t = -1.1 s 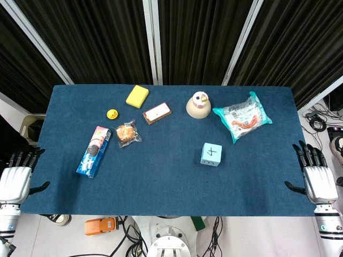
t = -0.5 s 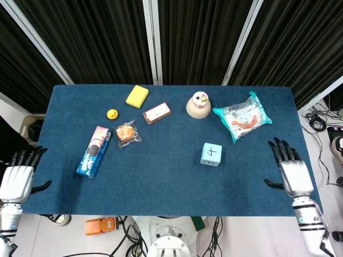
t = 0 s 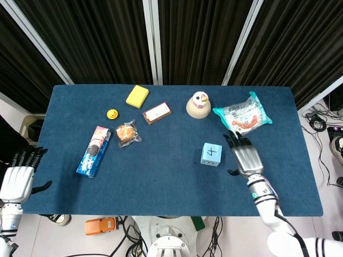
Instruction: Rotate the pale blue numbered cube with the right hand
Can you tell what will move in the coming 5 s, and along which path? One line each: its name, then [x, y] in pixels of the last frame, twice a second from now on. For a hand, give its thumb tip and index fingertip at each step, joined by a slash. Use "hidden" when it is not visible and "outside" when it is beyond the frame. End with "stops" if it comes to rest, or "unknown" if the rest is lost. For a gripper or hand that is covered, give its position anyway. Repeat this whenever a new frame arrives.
pale blue numbered cube: [211, 155] [211, 155] [210, 154] [206, 152] [201, 151] [206, 152] [207, 154] [211, 153] [211, 153] [209, 152] [206, 149]
right robot hand: [229, 171]/[224, 134] [211, 168]/[205, 133] [206, 163]/[202, 136] [202, 161]/[198, 139] [198, 160]/[194, 139] [205, 160]/[202, 139] [208, 163]/[203, 138] [218, 163]/[210, 134] [217, 165]/[205, 136] [210, 164]/[200, 137] [206, 160]/[202, 137]

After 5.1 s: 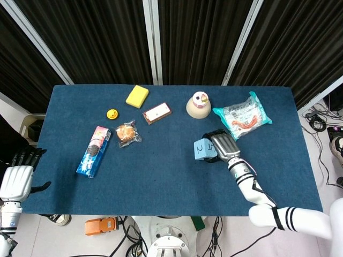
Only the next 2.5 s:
right robot hand: [205, 159]/[203, 137] [206, 157]/[211, 135] [204, 160]/[209, 139] [203, 165]/[206, 139] [219, 166]/[219, 134] [265, 172]/[273, 138]

